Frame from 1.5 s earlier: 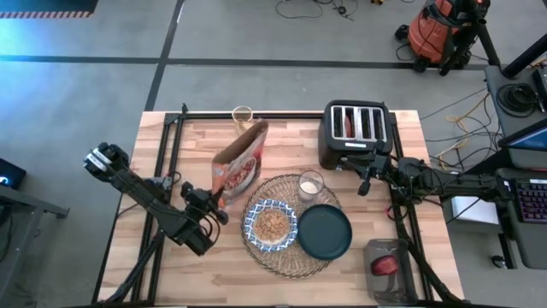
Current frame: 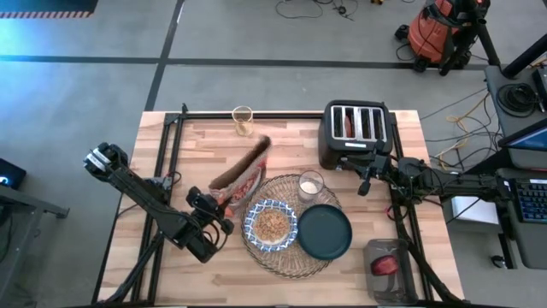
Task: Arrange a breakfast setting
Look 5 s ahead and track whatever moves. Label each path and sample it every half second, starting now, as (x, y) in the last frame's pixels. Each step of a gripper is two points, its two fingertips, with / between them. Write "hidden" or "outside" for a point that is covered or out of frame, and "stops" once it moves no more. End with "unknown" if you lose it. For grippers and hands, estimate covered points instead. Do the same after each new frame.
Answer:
orange cereal bag: (241, 175) (229, 168) (213, 153) (199, 137) (190, 128) (183, 126) stops
robot's left gripper: (231, 196)/(231, 197) (220, 188)/(220, 188) (204, 175)/(204, 175) (197, 157)/(197, 157) (190, 147)/(190, 147) (183, 148)/(183, 148) (182, 148)/(182, 148) (181, 153)/(187, 152) (184, 165)/(193, 164) (196, 176)/(205, 177) (238, 184)/(245, 188)

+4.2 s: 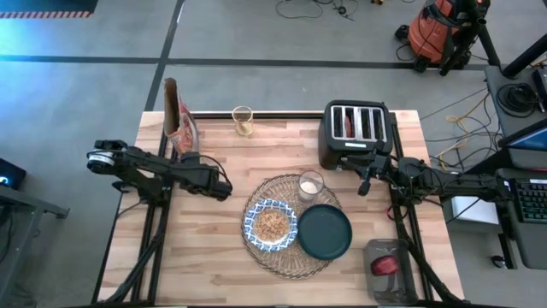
robot's left gripper: (185, 169)/(194, 168) (212, 179)/(220, 181) (249, 185)/(255, 191) (256, 178)/(262, 185) (258, 173)/(264, 180) (263, 176)/(268, 184) (268, 195)/(271, 204) (269, 203)/(272, 212) (270, 185)/(274, 194) stops
robot's right gripper: (344, 162)/(345, 158) (344, 162)/(345, 158) (344, 162)/(345, 158) (344, 162)/(345, 158) (344, 162)/(345, 158) (344, 162)/(345, 158) (344, 162)/(345, 158) (344, 161)/(345, 158) (346, 157)/(347, 154) (354, 139)/(356, 137) (353, 136)/(356, 135)

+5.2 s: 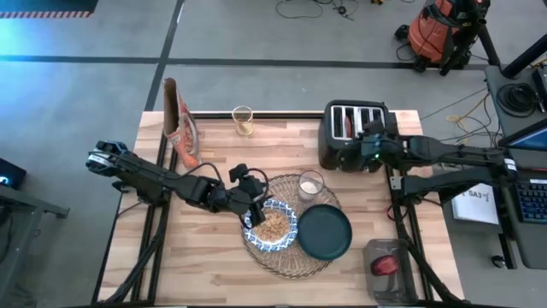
bagel half: (348, 128) (348, 128) hidden hidden hidden hidden (350, 127) (352, 122) (343, 153) (339, 196) (332, 223)
robot's left gripper: (268, 185)/(272, 194) (265, 180)/(269, 189) (264, 178)/(268, 187) (262, 175)/(266, 184) stops
robot's right gripper: (351, 135)/(356, 133) (344, 127)/(351, 125) (343, 123)/(349, 121) (344, 121)/(351, 120) (345, 122)/(349, 121) (345, 121)/(348, 120) (345, 116)/(347, 115) (350, 102)/(352, 101) (338, 136)/(339, 135) (335, 182)/(336, 180) (325, 220)/(325, 217)

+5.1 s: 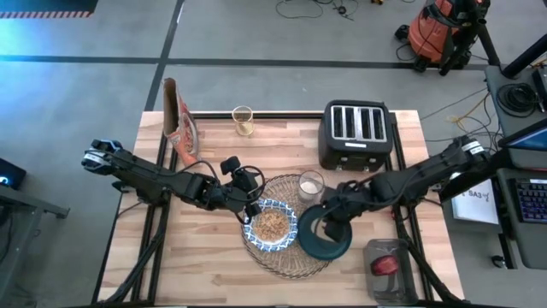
robot's right gripper: (322, 221)/(323, 219) (322, 222)/(323, 220) (324, 224)/(326, 220) (332, 231)/(334, 226) (351, 258)/(355, 250) (378, 280)/(379, 269) (385, 282)/(380, 271) (388, 274)/(382, 263) (390, 273)/(385, 261) (390, 271)/(386, 262) (386, 272)/(385, 270)

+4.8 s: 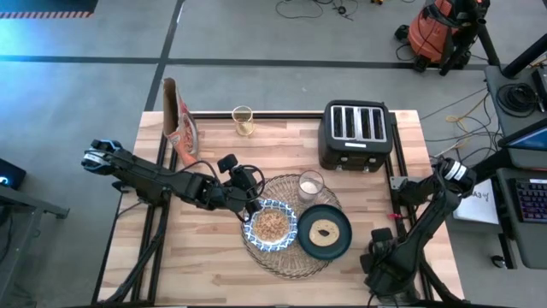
robot's right gripper: (387, 268)/(387, 267) (385, 272)/(384, 268) (385, 275)/(384, 265) (386, 284)/(387, 272) (387, 283)/(391, 272) (387, 285)/(392, 275) (392, 293)/(401, 274) (389, 291)/(400, 273) (396, 278)/(408, 260) stops

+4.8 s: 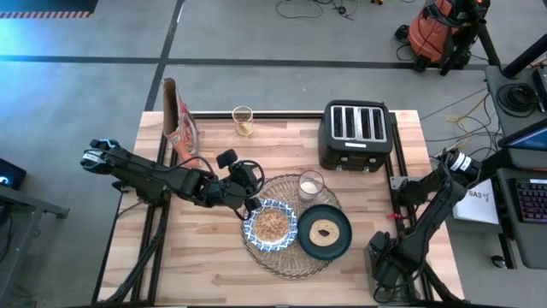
red apple: hidden hidden hidden hidden hidden (333, 222) (304, 194) (274, 167) (280, 183) stops
robot's left gripper: (258, 166)/(263, 175) (258, 166)/(263, 175) (258, 166)/(263, 175) (258, 166)/(263, 175) (257, 166)/(262, 175) (254, 164)/(258, 174) (251, 160)/(256, 169) (241, 157)/(246, 166) (235, 157)/(241, 166) stops
robot's right gripper: (392, 275)/(404, 258) (395, 275)/(402, 264) (401, 289)/(406, 276) (395, 292)/(400, 281) (360, 255)/(369, 247) (325, 219)/(332, 212) (289, 154)/(296, 146) (272, 167)/(278, 157) (277, 183)/(281, 173) stops

